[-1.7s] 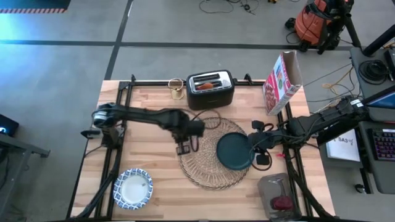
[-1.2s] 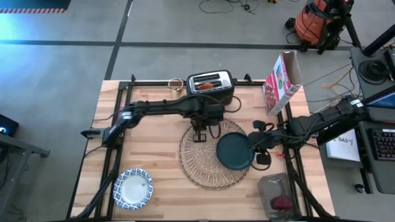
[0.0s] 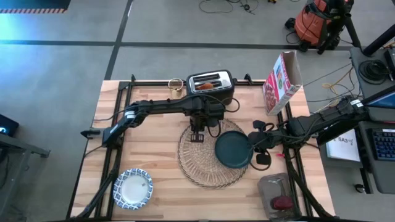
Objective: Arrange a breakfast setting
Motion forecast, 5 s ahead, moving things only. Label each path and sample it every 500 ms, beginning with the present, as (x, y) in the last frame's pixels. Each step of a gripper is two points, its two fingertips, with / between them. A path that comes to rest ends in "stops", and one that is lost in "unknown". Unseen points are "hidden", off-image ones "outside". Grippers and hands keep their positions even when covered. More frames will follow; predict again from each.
robot's left gripper: (198, 128)/(198, 128) (196, 128)/(196, 129) (196, 131)/(196, 132) (196, 128)/(196, 129) (196, 131)/(196, 132) (196, 128)/(196, 133) (189, 141)/(190, 146) (156, 170)/(159, 174) (148, 188)/(155, 195) (147, 194)/(153, 200) (149, 188)/(153, 192)

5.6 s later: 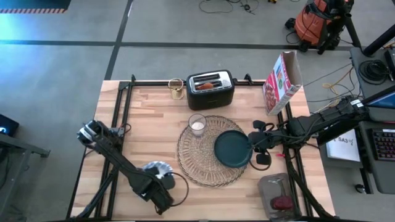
blue and white patterned bowl: (155, 179) (175, 168) (189, 160) (195, 155) stops
robot's left gripper: (162, 192)/(163, 192) (175, 182)/(175, 182) (188, 174)/(188, 174) (193, 169)/(193, 169) (193, 167)/(193, 169) (196, 167)/(195, 172) (189, 164)/(188, 170) (175, 148)/(175, 154) (179, 130)/(180, 135) (181, 132)/(182, 137) (181, 133)/(182, 138)

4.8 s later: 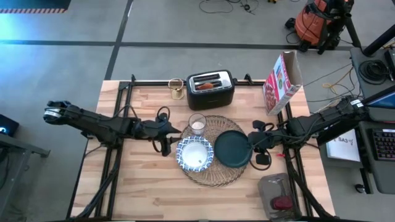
robot's left gripper: (182, 133)/(183, 138) (175, 128)/(175, 133) (183, 139)/(183, 143) (181, 132)/(181, 135) (179, 122)/(180, 125) (175, 123)/(175, 127) (170, 120)/(171, 123) (165, 119)/(166, 122) (163, 120)/(164, 123) (161, 121)/(162, 124) (160, 122)/(160, 125)
robot's right gripper: (246, 148)/(246, 145) (246, 148)/(246, 145) (235, 149)/(234, 147) (231, 150)/(231, 148) (229, 135)/(230, 133) (238, 122)/(243, 117) (252, 119)/(263, 116) (266, 117)/(277, 117) (261, 115)/(271, 116) (244, 102)/(253, 102) (257, 106)/(266, 109)

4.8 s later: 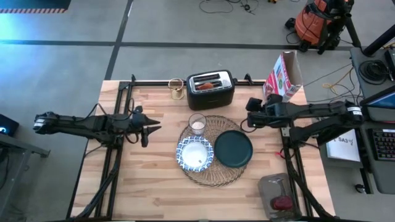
Life cereal box: (282, 83) (282, 83) (282, 83) (278, 82) (275, 80) (271, 78) (270, 77) (270, 76) (269, 75) (269, 75) (267, 80)
robot's left gripper: (160, 123)/(161, 126) (155, 120)/(156, 123) (153, 119)/(154, 122) (154, 120)/(155, 123) (154, 120)/(155, 123) (155, 120)/(156, 123) (155, 120)/(156, 124) (156, 120)/(157, 123) (158, 120)/(159, 123) (159, 121)/(160, 124) (160, 117)/(161, 120)
robot's right gripper: (257, 101)/(266, 104) (267, 116)/(276, 119) (272, 108)/(281, 111) (277, 104)/(286, 106) (269, 95)/(278, 97) (261, 92)/(270, 93) (264, 90)/(273, 90) (267, 90)/(272, 90) (267, 90)/(271, 90) (268, 90)/(271, 90) (264, 93)/(267, 92)

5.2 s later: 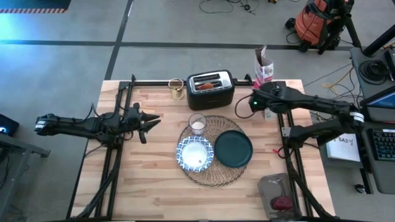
Life cereal box: (265, 83) (261, 97) (256, 110) (252, 134) (252, 157) (239, 174) (227, 176) (221, 174) (217, 169) stops
robot's right gripper: (265, 96)/(268, 95) (263, 108)/(266, 106) (265, 116)/(267, 115) (261, 138)/(262, 136) (263, 158)/(264, 156) (249, 175)/(250, 172) (232, 175)/(234, 173) (224, 167)/(227, 166) (219, 158)/(222, 158) (219, 159)/(222, 159) (220, 161)/(223, 161)

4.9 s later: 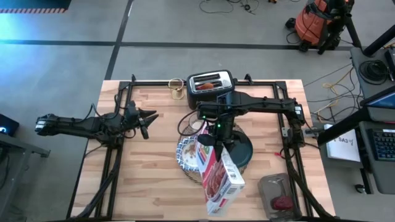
Life cereal box: (218, 171) (218, 171) (216, 173) (214, 174) (214, 174) (215, 174) (216, 173) (219, 170) (219, 166) (219, 157) (223, 133)
robot's right gripper: (220, 161)/(223, 161) (220, 162)/(223, 162) (217, 164)/(220, 163) (215, 164)/(218, 164) (216, 164)/(219, 164) (216, 164)/(218, 164) (217, 165)/(218, 165) (228, 167)/(229, 167) (227, 165)/(228, 164) (232, 158)/(233, 157) (242, 138)/(241, 136)

